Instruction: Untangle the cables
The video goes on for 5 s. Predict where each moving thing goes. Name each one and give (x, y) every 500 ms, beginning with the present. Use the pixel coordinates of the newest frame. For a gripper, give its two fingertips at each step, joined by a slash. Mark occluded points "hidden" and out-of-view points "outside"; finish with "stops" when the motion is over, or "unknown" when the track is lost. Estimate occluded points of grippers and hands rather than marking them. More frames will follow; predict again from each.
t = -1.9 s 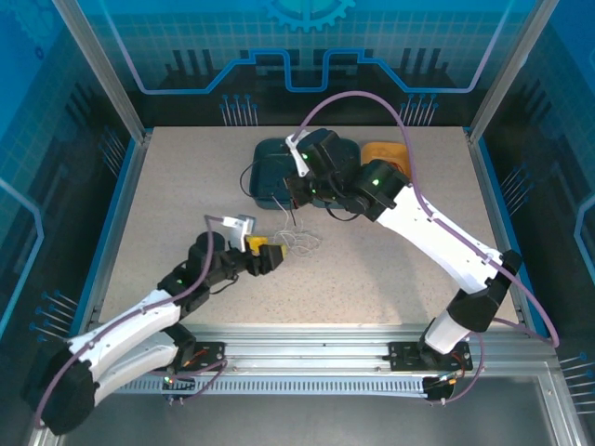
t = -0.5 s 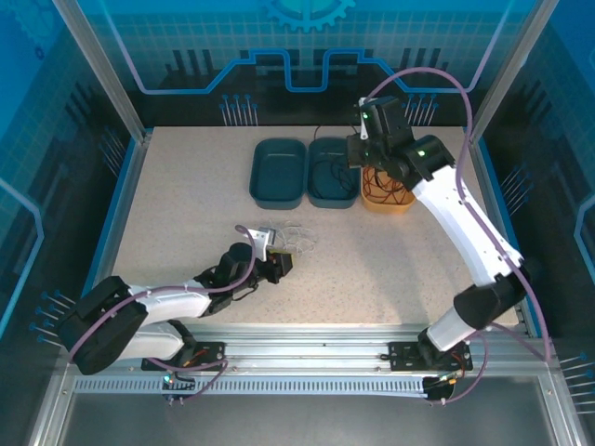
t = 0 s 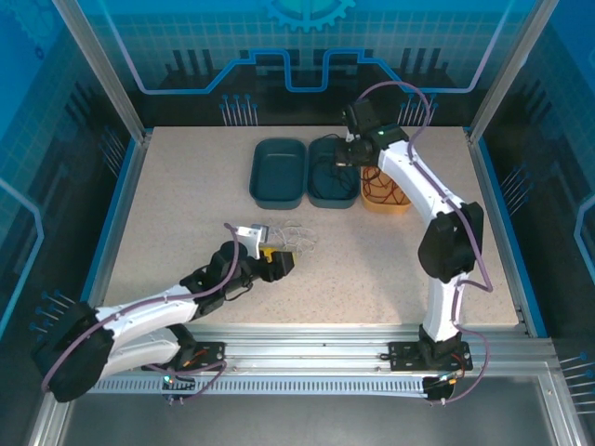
white cable: (294, 240) (294, 239) (294, 239) (294, 239) (294, 239) (294, 239) (294, 239) (294, 240) (291, 248) (291, 265) (291, 266)
white cable: (289, 237) (288, 235) (288, 235) (288, 235) (288, 235) (288, 235) (288, 235) (289, 237) (287, 247) (286, 263) (286, 264)
thin white cable: (297, 242) (296, 242) (296, 242) (296, 242) (296, 242) (296, 242) (296, 242) (296, 243) (293, 251) (292, 269) (292, 269)
robot's left gripper: (277, 251)/(294, 254) (263, 251)/(288, 255) (259, 253)/(284, 257) (254, 252)/(281, 255) (251, 255)/(278, 259) (247, 246)/(279, 250) (254, 234)/(277, 235) (270, 231)/(283, 231) (276, 237)/(276, 237) (278, 252)/(278, 252) (274, 260)/(274, 260)
robot's right gripper: (344, 158)/(344, 158) (342, 163)/(342, 163) (339, 171)/(347, 172) (339, 167)/(358, 167) (324, 187)/(359, 180) (326, 202)/(362, 196) (329, 218)/(364, 213) (331, 220)/(365, 216) (329, 229)/(363, 225) (323, 243)/(354, 238) (294, 262)/(318, 258)

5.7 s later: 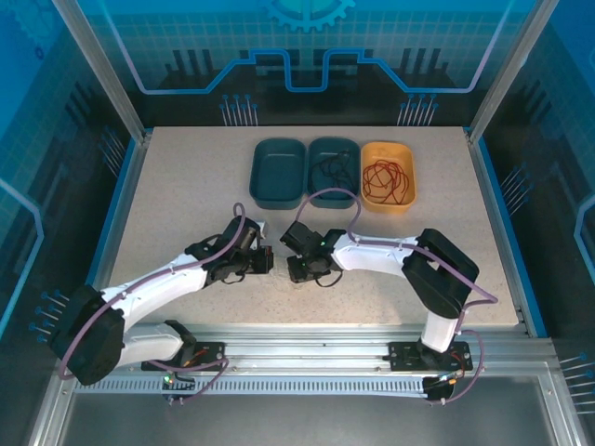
white cable: (291, 267) (314, 260) (326, 257) (327, 257) (327, 257) (331, 259) (358, 255) (357, 255) (357, 255) (349, 242) (343, 240)
white cable: (286, 265) (308, 259) (318, 256) (319, 256) (319, 256) (323, 257) (351, 253) (351, 253) (351, 253) (329, 244) (281, 239)
thin white cable: (292, 269) (314, 265) (325, 264) (327, 265) (327, 265) (330, 265) (358, 259) (357, 259) (357, 259) (337, 246) (286, 240)
robot's left gripper: (271, 261)/(271, 261) (253, 245)/(256, 244) (253, 247)/(256, 247) (265, 247)/(279, 246) (297, 238)/(311, 238) (306, 237)/(306, 237) (262, 221)/(265, 221) (315, 230)/(330, 231) (335, 244)/(348, 245) (310, 237)/(310, 237) (259, 230)/(259, 230)
robot's right gripper: (297, 274)/(303, 273) (328, 262)/(330, 262) (343, 255)/(347, 255) (343, 260)/(355, 260) (336, 267)/(348, 267) (349, 265)/(349, 265) (375, 252)/(375, 252) (370, 247)/(370, 247) (367, 248)/(367, 248) (377, 247)/(377, 247) (394, 245)/(394, 245)

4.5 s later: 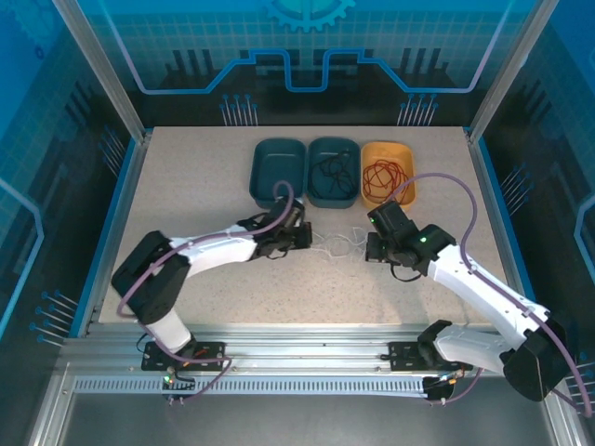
white cable: (349, 242) (343, 240) (341, 241) (343, 239) (410, 244) (412, 236) (361, 209) (310, 182) (287, 176) (281, 183) (278, 189)
white cable: (329, 244) (281, 239) (256, 240) (230, 243) (213, 244) (221, 244) (240, 251) (258, 258) (266, 260) stops
thin white cable: (337, 246) (286, 240) (261, 242) (236, 246) (217, 247) (223, 249) (242, 256) (261, 262) (269, 265) stops
robot's left gripper: (309, 237)/(309, 237) (259, 230)/(259, 230) (231, 233)/(231, 233) (202, 236)/(202, 236) (192, 242)/(192, 242) (215, 236)/(215, 236) (248, 243)/(248, 243) (256, 253)/(256, 253) stops
robot's right gripper: (378, 247)/(378, 247) (395, 245)/(395, 245) (411, 244)/(411, 244) (423, 243)/(423, 243) (446, 240)/(446, 240) (419, 234)/(419, 234) (365, 215)/(365, 215) (316, 158)/(316, 158) (283, 139)/(283, 139) (275, 152)/(284, 149) (288, 172)/(300, 168)

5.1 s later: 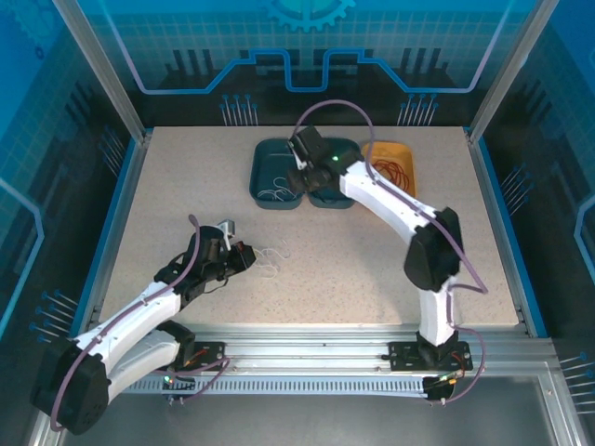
white cable: (266, 259) (267, 256) (268, 250) (270, 243) (273, 241) (273, 242) (270, 239) (273, 237) (273, 239) (267, 243) (267, 249)
thin white cable: (269, 264) (270, 261) (272, 255) (273, 249) (276, 248) (277, 249) (280, 245) (295, 241) (308, 247) (292, 267) (281, 281)
robot's left gripper: (254, 253)/(254, 253) (256, 250)/(256, 250) (265, 235)/(265, 235) (264, 233)/(264, 233) (266, 235)/(266, 235) (268, 237)/(268, 237) (257, 220)/(257, 220) (245, 217)/(245, 217) (238, 217)/(238, 217) (243, 223)/(243, 223) (243, 223)/(243, 223)
robot's right gripper: (294, 183)/(307, 179) (305, 238)/(325, 232) (310, 256)/(330, 250) (292, 272)/(306, 265) (281, 268)/(295, 259) (285, 255)/(288, 253) (301, 252)/(301, 252) (322, 250)/(322, 250) (353, 248)/(353, 248) (339, 252)/(351, 249) (297, 258)/(308, 254)

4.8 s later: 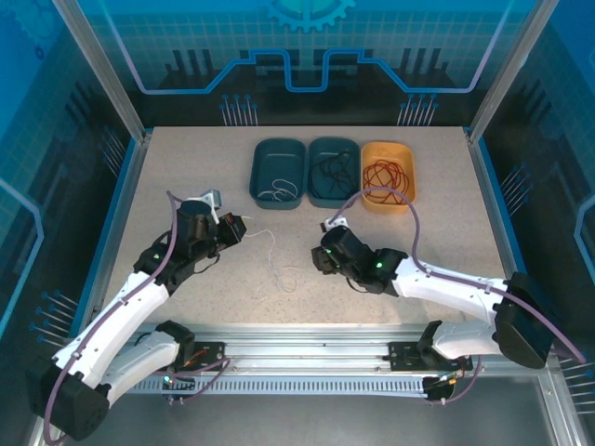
white cable: (268, 249) (266, 249) (265, 246) (265, 246) (263, 246) (262, 243) (272, 237) (282, 241) (280, 241) (271, 249) (265, 254)
thin white cable: (282, 281) (279, 281) (274, 280) (274, 280) (273, 278) (284, 269) (313, 254) (334, 246) (332, 246) (316, 255) (305, 260)
robot's left gripper: (243, 223)/(243, 223) (240, 222)/(240, 222) (239, 221)/(239, 221) (240, 222)/(240, 222) (240, 223)/(240, 223) (235, 228)/(235, 228) (229, 229)/(229, 229) (229, 231)/(229, 231) (231, 229)/(231, 229) (224, 236)/(224, 236) (224, 237)/(224, 237)
robot's right gripper: (318, 251)/(330, 248) (264, 284)/(279, 276) (254, 288)/(273, 278) (265, 288)/(277, 282) (276, 288)/(277, 287) (292, 276)/(292, 276) (325, 255)/(325, 255) (357, 245)/(357, 245) (361, 244)/(361, 244) (350, 254)/(356, 253) (337, 251)/(348, 249)

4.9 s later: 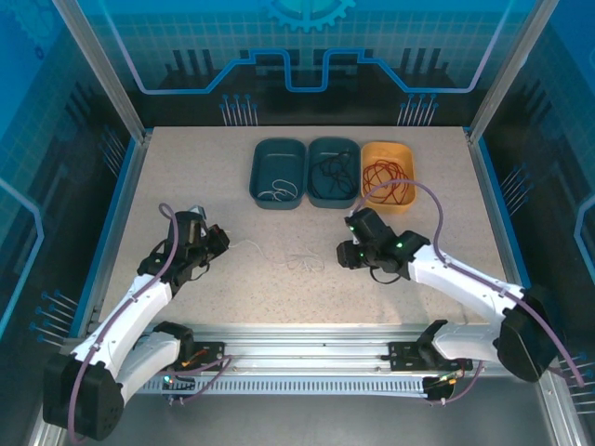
white cable: (265, 254) (265, 254) (265, 254) (263, 250) (260, 247) (258, 250) (238, 253) (218, 250) (213, 218) (219, 162) (246, 129)
thin white cable: (305, 260) (305, 260) (305, 260) (320, 255) (335, 249) (349, 249) (371, 249) (386, 254) (380, 258) (368, 258) (363, 261)
robot's left gripper: (224, 237)/(224, 237) (224, 237)/(224, 237) (224, 237)/(224, 237) (219, 239)/(219, 239) (198, 238)/(198, 238) (188, 239)/(188, 239) (175, 245)/(175, 245) (178, 243)/(178, 243) (186, 205)/(186, 205) (182, 136)/(182, 136) (215, 92)/(215, 92)
robot's right gripper: (343, 254)/(353, 252) (306, 239)/(319, 235) (304, 246)/(314, 242) (315, 239)/(315, 239) (376, 221)/(376, 221) (411, 220)/(411, 220) (424, 228)/(424, 228) (416, 232)/(416, 232) (388, 224)/(388, 224) (376, 225)/(376, 225) (371, 227)/(371, 227)

